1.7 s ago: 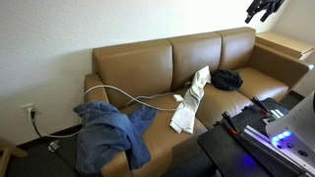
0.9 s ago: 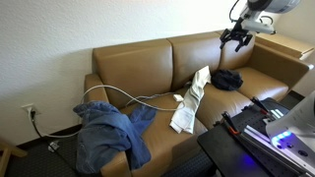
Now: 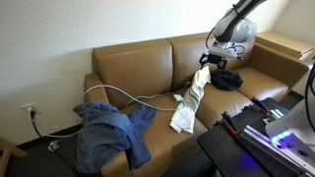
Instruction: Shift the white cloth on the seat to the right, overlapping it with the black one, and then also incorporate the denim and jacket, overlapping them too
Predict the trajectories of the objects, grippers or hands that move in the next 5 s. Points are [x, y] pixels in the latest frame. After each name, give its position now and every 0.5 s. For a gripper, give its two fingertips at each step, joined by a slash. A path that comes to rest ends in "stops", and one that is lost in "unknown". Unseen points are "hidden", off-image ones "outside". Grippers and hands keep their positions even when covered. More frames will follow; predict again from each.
white cloth: [191, 102] [191, 102] [191, 102] [191, 102] [191, 102] [191, 102] [192, 101] [196, 97] [203, 90] [210, 82] [216, 76]
gripper: [215, 73]/[202, 69] [206, 90]/[194, 87] [203, 96]/[192, 94] [202, 95]/[191, 94] [204, 99]/[194, 98] [202, 98]/[194, 96] [200, 98]/[197, 97] [200, 95]/[199, 94] [214, 74]/[214, 74] [229, 61]/[229, 60] [232, 70]/[232, 69]

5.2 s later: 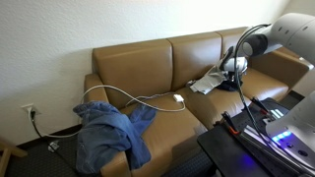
gripper: [230, 79]/[230, 78] [225, 81]/[223, 77] [237, 70]/[230, 65] [222, 65]/[215, 59] [217, 67]/[209, 61] [193, 70]/[184, 65] [167, 78]/[157, 75] [161, 79]/[151, 77] [148, 81]/[139, 80] [141, 92]/[134, 93] [132, 100]/[127, 102]

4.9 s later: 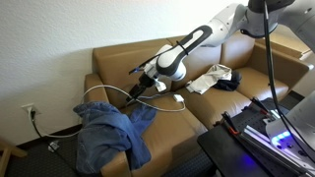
blue denim jeans: [111, 135] [111, 135] [111, 135] [110, 133] [109, 130] [105, 118] [116, 98] [127, 91] [155, 77] [169, 67] [193, 58]
gripper: [134, 98]/[128, 101] [125, 116]/[124, 121] [114, 124]/[113, 135] [115, 127]/[114, 136] [115, 124]/[115, 126] [120, 98]/[119, 100] [133, 69]/[132, 69] [139, 66]/[137, 66] [163, 39]/[162, 39] [181, 29]/[179, 29] [203, 22]/[201, 21]

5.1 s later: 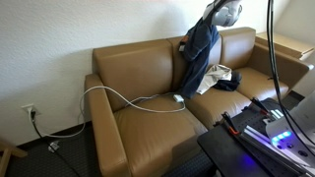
blue denim jeans: [199, 55] [213, 54] [207, 72] [207, 78] stops
gripper: [212, 16]/[210, 16] [216, 20]/[215, 19] [205, 52]/[204, 51] [216, 67]/[216, 66] [221, 66]/[220, 62] [210, 60]/[205, 53] [206, 50]/[199, 43] [193, 48]/[187, 40] [191, 68]/[185, 59] [195, 76]/[188, 69] [179, 86]/[170, 81]

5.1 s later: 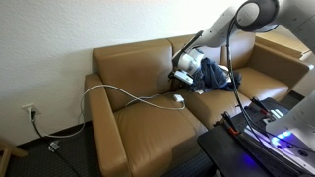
blue denim jeans: [208, 76] [208, 76] [208, 76] [210, 77] [211, 77] [213, 78] stops
gripper: [178, 86]/[169, 82] [188, 80]/[179, 78] [204, 78]/[195, 78] [217, 75]/[207, 75] [214, 75]/[204, 75] [223, 74]/[213, 75] [232, 78]/[222, 79] [233, 76]/[224, 75] [226, 76]/[218, 73] [219, 68]/[211, 64] [211, 70]/[203, 65]

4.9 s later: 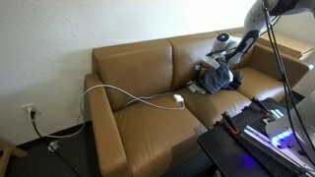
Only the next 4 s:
blue denim jeans: [215, 78] [215, 78] [215, 78] [216, 78] [218, 77] [221, 76] [225, 77] [223, 77] [222, 77]
gripper: [215, 68]/[207, 63] [204, 78]/[196, 73] [205, 82]/[196, 77] [206, 87]/[198, 83] [211, 84]/[202, 81] [226, 81]/[216, 80] [223, 83]/[215, 80] [213, 77]/[205, 73] [208, 70]/[201, 64]

